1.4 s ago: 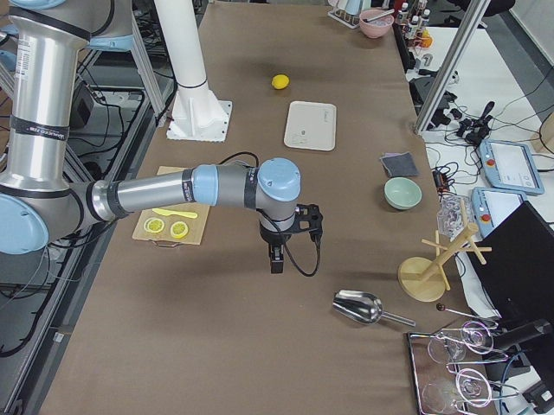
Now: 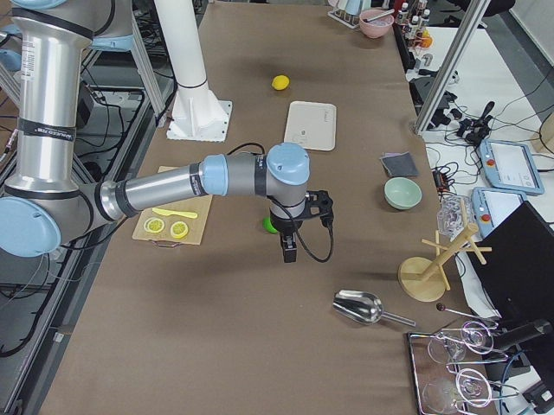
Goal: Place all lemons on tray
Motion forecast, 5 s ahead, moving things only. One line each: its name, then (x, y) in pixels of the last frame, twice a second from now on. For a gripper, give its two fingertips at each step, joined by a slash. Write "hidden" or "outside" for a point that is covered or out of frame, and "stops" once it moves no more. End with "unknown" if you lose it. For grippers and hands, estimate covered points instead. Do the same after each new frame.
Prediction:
robot's left gripper: outside/(309, 3) outside/(309, 3) outside/(308, 3) outside/(309, 3) outside/(315, 2) (315, 4)/(316, 9) (313, 11)/(315, 15) (311, 18)/(315, 21) (310, 25)/(314, 28) stops
robot's right gripper: (284, 230)/(288, 259) (285, 231)/(292, 259) (278, 243)/(282, 271) (277, 241)/(280, 271) (286, 238)/(289, 267) (294, 221)/(295, 248) (297, 211)/(295, 235) (294, 204)/(290, 226) (286, 206)/(282, 227) (277, 213)/(272, 232) (272, 213)/(267, 231)

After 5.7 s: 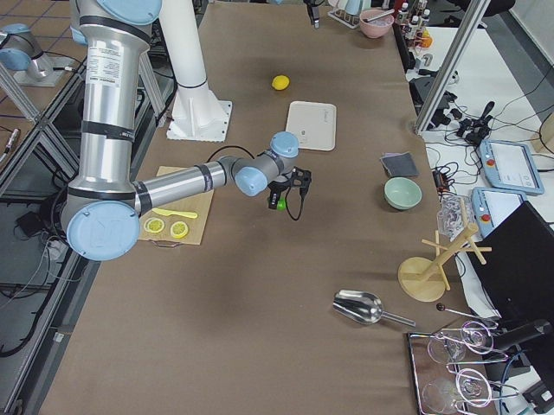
green lime: (277, 203) (291, 180) (302, 159) (308, 141) (310, 131) (308, 127) (309, 124) (312, 125) (315, 127) (315, 130) hidden
yellow lemon: (280, 82) (280, 82) (280, 82) (280, 82) (280, 82) (280, 82) (280, 81) (289, 86) (299, 93) hidden hidden
robot's left gripper: (311, 29)/(314, 32) (304, 39)/(309, 43) (293, 51)/(299, 56) (284, 68)/(290, 73) (279, 77)/(285, 83) (276, 80)/(281, 87) (276, 82)/(279, 87) (287, 85)/(291, 89) (296, 96)/(301, 100) (300, 104)/(305, 108) (306, 95)/(314, 101)
robot's right gripper: (276, 196)/(273, 207) (289, 171)/(288, 183) (300, 151)/(299, 162) (305, 134)/(305, 146) (308, 123)/(307, 134) (305, 122)/(305, 132) (305, 120)/(305, 130) (309, 118)/(309, 128) (312, 122)/(313, 132) (315, 109)/(315, 126) (325, 110)/(325, 129)

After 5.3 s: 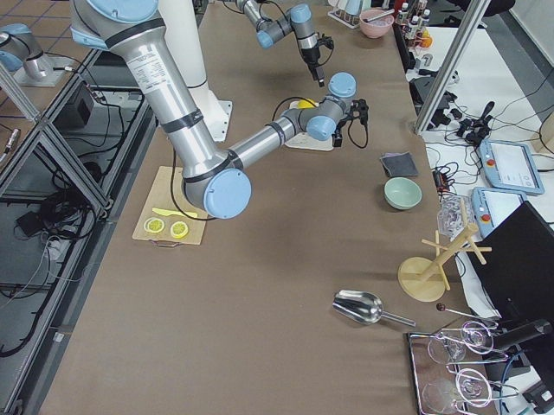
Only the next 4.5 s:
robot's left gripper: (314, 83)/(319, 89) (318, 58)/(318, 67) (309, 41)/(308, 49) (305, 4)/(302, 12) outside outside outside outside stops
robot's right gripper: (332, 124)/(334, 144) (336, 155)/(340, 177) (334, 204)/(341, 228) (324, 259)/(334, 285) (305, 259)/(314, 288) (288, 272)/(293, 303) stops

